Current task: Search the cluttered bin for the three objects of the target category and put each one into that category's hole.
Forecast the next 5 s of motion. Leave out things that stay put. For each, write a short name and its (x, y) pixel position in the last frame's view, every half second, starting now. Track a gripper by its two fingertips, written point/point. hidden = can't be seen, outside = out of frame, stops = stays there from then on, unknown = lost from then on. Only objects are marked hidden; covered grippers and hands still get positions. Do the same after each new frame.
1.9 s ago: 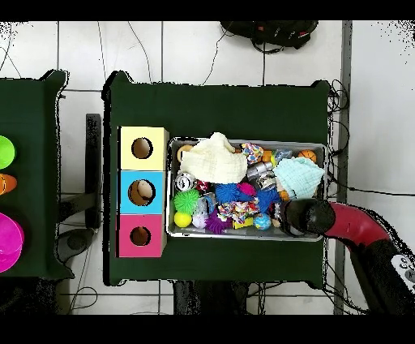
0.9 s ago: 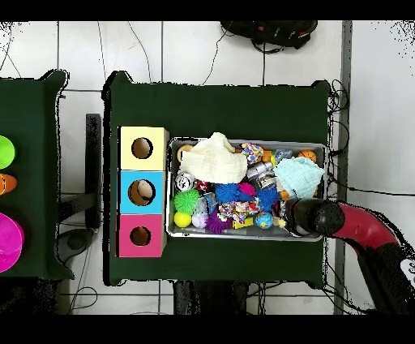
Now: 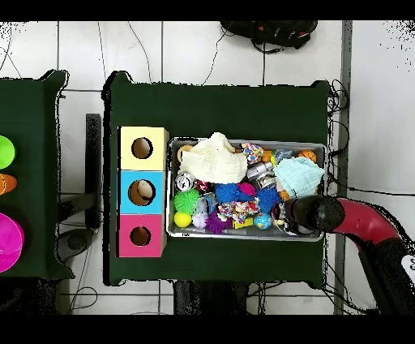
gripper: (275, 211)/(286, 211) (281, 217)/(291, 216) (287, 217)/(287, 217) (286, 217)/(287, 217) (279, 217)/(290, 215) (278, 216)/(290, 215) (277, 211)/(288, 210) (272, 204)/(283, 203) (272, 203)/(276, 203) (273, 203)/(273, 203) (277, 203)/(277, 203)

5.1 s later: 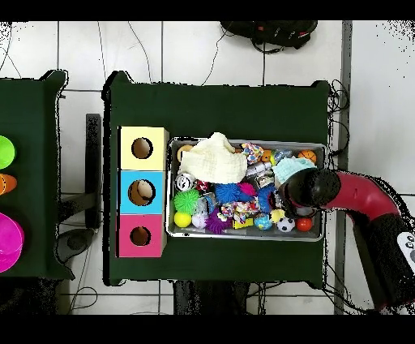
blue spiky ball: (268, 198) (270, 201) (272, 194) (274, 193) (262, 186) (244, 182) (235, 180) (239, 199) (248, 186) stops
yellow plush duck: (277, 214) (273, 212) (270, 208) stops
gripper: (277, 204)/(277, 204) (278, 208)/(278, 208) (282, 200)/(282, 200) (282, 199)/(282, 199) (272, 190)/(272, 190) (252, 183)/(252, 183) (242, 181)/(242, 181) (239, 181)/(253, 180) (244, 183)/(258, 182) (263, 175)/(276, 175) (285, 174)/(298, 175)

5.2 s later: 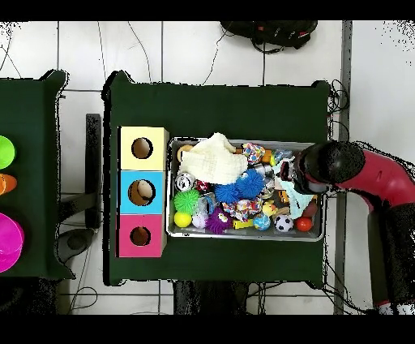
gripper: (286, 176)/(299, 177) (274, 185)/(287, 186) (268, 194)/(280, 194) (267, 192)/(279, 192) (262, 191)/(274, 191) (258, 197)/(270, 197) (261, 202)/(273, 202) (264, 202)/(275, 202) (264, 203)/(276, 203) (268, 209)/(280, 209) (269, 220)/(280, 220)

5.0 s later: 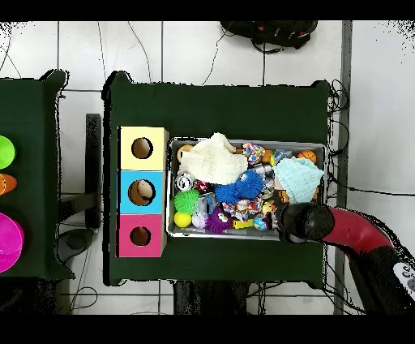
gripper: (269, 220)/(280, 220) (266, 221)/(278, 220) (257, 216)/(268, 215) (256, 214)/(267, 213) (256, 215)/(267, 214) (257, 214)/(268, 213) (263, 208)/(274, 208) (270, 203)/(282, 202) stops

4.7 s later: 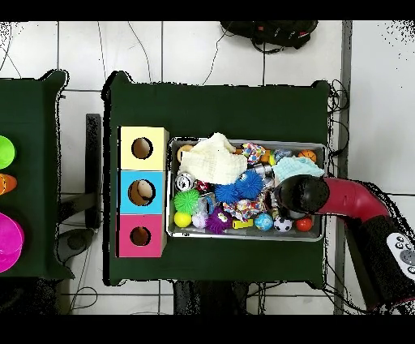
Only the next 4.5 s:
yellow plush duck: hidden hidden hidden hidden hidden (281, 203) (280, 187) (270, 185) (261, 202) hidden
gripper: (270, 201)/(282, 200) (267, 202)/(279, 200) (269, 202)/(277, 201) (275, 200)/(275, 200) (277, 199)/(278, 199) (280, 196)/(280, 196) (280, 180)/(281, 180) (269, 177)/(269, 177) (260, 197)/(261, 197) (257, 219)/(257, 219)

